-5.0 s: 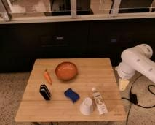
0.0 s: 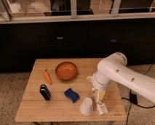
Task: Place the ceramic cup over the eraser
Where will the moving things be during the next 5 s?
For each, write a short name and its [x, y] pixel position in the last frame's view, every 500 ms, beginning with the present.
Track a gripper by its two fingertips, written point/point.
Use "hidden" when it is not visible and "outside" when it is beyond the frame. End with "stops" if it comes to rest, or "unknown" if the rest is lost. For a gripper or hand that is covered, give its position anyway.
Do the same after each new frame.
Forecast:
robot's right gripper: [96, 101]/[87, 82] [95, 104]/[85, 85] [94, 106]/[84, 87] [94, 107]/[83, 89] [93, 109]/[82, 90] [93, 110]/[82, 91] [91, 111]/[81, 92] [90, 111]/[80, 93] [89, 111]/[79, 93] [89, 111]/[78, 93] [88, 110]/[77, 93]

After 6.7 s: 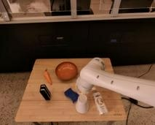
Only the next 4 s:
white ceramic cup: [82, 104] [83, 112] [83, 113] stops
robot's right gripper: [79, 95]/[76, 90] [81, 97]/[74, 88] [87, 103]/[74, 87] [90, 103]/[76, 87] [93, 109]/[79, 93] [92, 115]/[77, 99] [89, 119]/[74, 104] [89, 118]/[74, 104] [89, 118]/[74, 104]

